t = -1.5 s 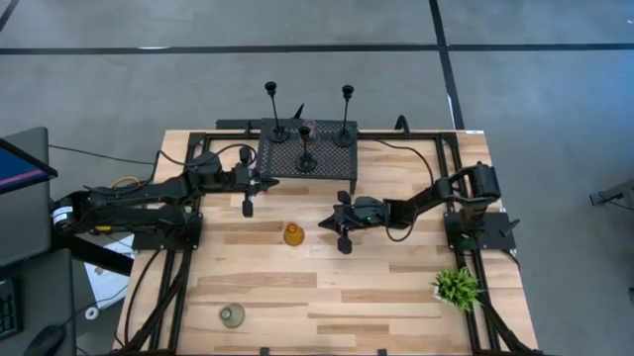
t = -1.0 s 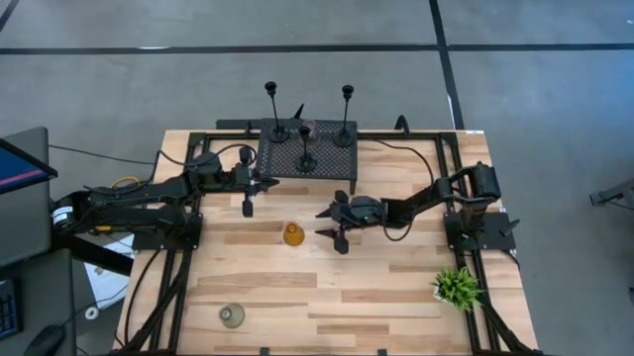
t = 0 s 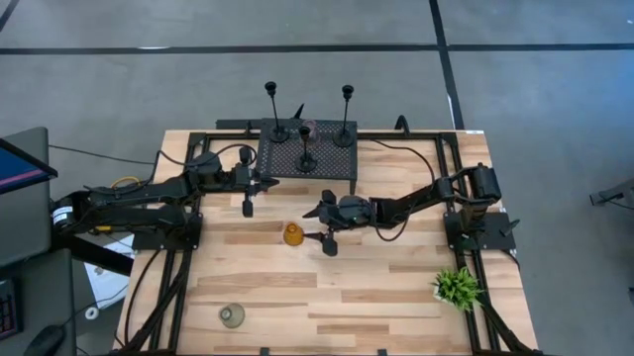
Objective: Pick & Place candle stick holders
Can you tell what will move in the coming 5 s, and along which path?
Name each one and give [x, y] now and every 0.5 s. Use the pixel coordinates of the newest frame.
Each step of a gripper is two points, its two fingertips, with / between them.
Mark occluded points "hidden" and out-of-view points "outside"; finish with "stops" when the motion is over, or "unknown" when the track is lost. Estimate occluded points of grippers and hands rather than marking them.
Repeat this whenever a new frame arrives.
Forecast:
amber glass candle holder: [293, 234] [293, 234] [293, 234] [304, 233] [315, 232] [324, 230] [327, 228] stops
robot's left gripper: [278, 182]/[278, 182] [278, 181]/[279, 182] [276, 201]/[275, 202] [282, 233]/[282, 233] [300, 234]/[300, 234] [316, 231]/[316, 231] [307, 227]/[307, 227] stops
robot's right gripper: [303, 234]/[303, 217] [302, 231]/[304, 215] [303, 239]/[304, 222] [309, 231]/[309, 228] [312, 232]/[312, 232] [334, 231]/[334, 231] [339, 236]/[339, 235] [337, 234]/[340, 226] [334, 234]/[341, 219] [329, 228]/[337, 214] [328, 239]/[335, 225]

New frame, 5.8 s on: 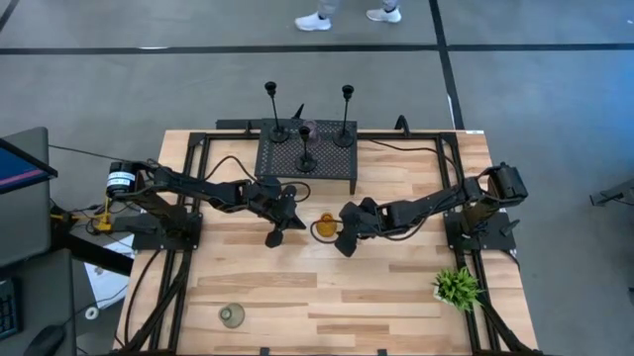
amber glass candle holder: [327, 225] [327, 225] [324, 226] [314, 228] [312, 229] [313, 230] [314, 231] stops
robot's right gripper: [337, 233]/[346, 220] [331, 229]/[340, 217] [324, 225]/[333, 213] [315, 234]/[323, 222] [310, 234]/[317, 221] [307, 235]/[312, 221] [308, 230]/[312, 221] [308, 230]/[312, 221] [308, 230]/[312, 222] [308, 232]/[312, 223] [311, 237]/[316, 226]

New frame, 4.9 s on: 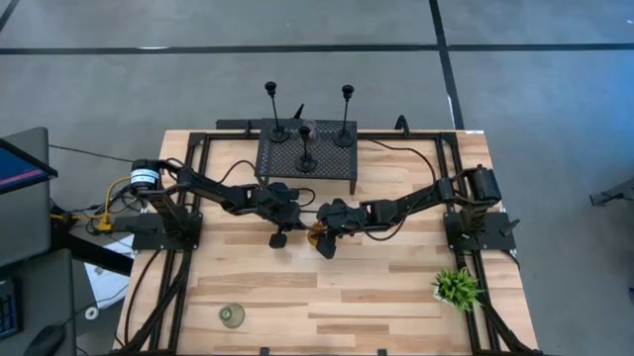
amber glass candle holder: [317, 234] [317, 234] [317, 234] [326, 229] [332, 199] [337, 171] [335, 156] stops
robot's right gripper: [311, 237]/[315, 226] [311, 237]/[316, 226] [311, 235]/[314, 227] [317, 230]/[320, 222] [326, 198]/[329, 191] [330, 166]/[334, 160] [327, 150]/[331, 145] [326, 149]/[331, 143] [329, 154]/[337, 144] [337, 156]/[346, 144] [354, 183]/[357, 178]

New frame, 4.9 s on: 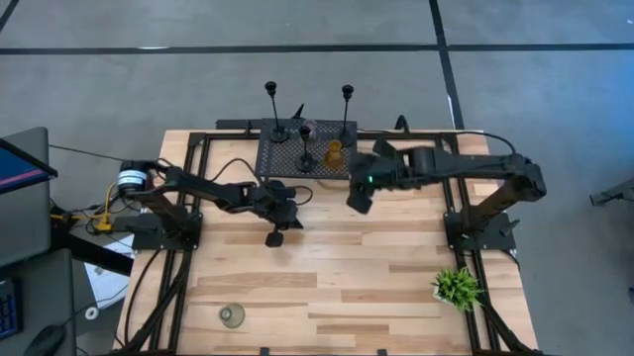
green glass candle holder: [232, 315] [232, 315] [232, 315] [232, 315] [232, 315] [232, 315] [234, 315] [254, 302] [279, 278] [294, 262] [295, 260]
robot's left gripper: [301, 228]/[301, 229] [271, 243]/[271, 243] [239, 262]/[239, 262] [226, 276]/[226, 276] [212, 295]/[212, 295] [217, 317]/[217, 317] [223, 328]/[223, 328] [244, 311]/[244, 311] [272, 278]/[272, 278] [286, 255]/[286, 255] [281, 260]/[281, 260]
robot's right gripper: [350, 180]/[355, 170] [362, 217]/[362, 216] [356, 225]/[356, 225] [353, 220]/[353, 220] [344, 222]/[344, 222] [342, 222]/[342, 222] [342, 221]/[342, 221] [343, 219]/[343, 219] stops

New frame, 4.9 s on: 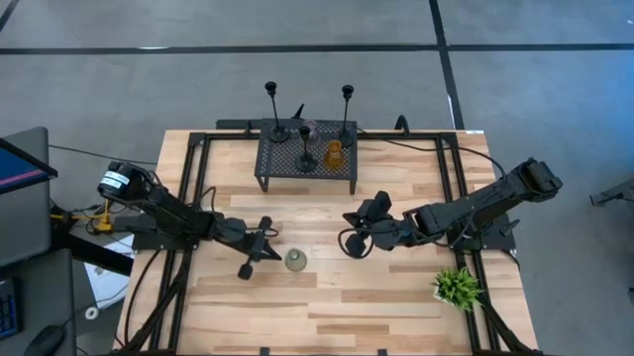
green glass candle holder: [295, 260] [295, 260] [295, 260] [296, 260] [297, 260] [298, 260] [299, 257] [298, 254] [293, 242] [283, 197] [278, 163]
robot's left gripper: [281, 260]/[281, 260] [284, 256]/[282, 260] [289, 250]/[283, 266] [293, 244]/[288, 262] [306, 249]/[301, 267] [306, 250]/[303, 266] [306, 249]/[304, 260] [306, 250]/[304, 259] [301, 236]/[300, 245] [285, 186]/[288, 195] [281, 150]/[286, 158]

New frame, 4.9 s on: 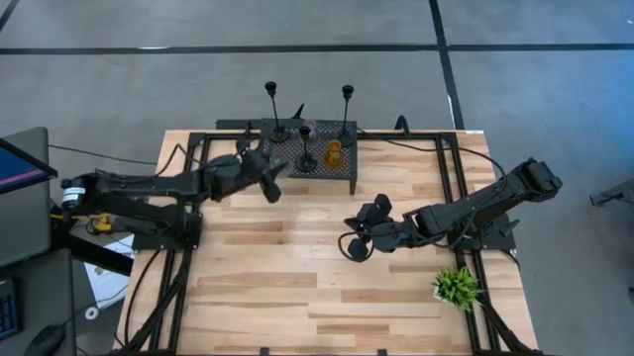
robot's left gripper: [281, 154]/[286, 162] [278, 143]/[284, 149] [279, 142]/[285, 148] [279, 141]/[286, 148] [280, 137]/[289, 147] [275, 131]/[284, 142] [282, 155]/[285, 166] [276, 188]/[276, 189] [264, 206]/[264, 206] [263, 209]/[263, 209] [262, 214]/[262, 214]
robot's right gripper: [345, 221]/[345, 221] [346, 221]/[346, 221] [346, 221]/[346, 221] [347, 221]/[347, 221] [347, 221]/[347, 221] [347, 221]/[347, 221] [347, 224]/[347, 224] [349, 222]/[349, 222] [371, 219]/[371, 219] [392, 211]/[392, 211] [393, 212]/[393, 212]

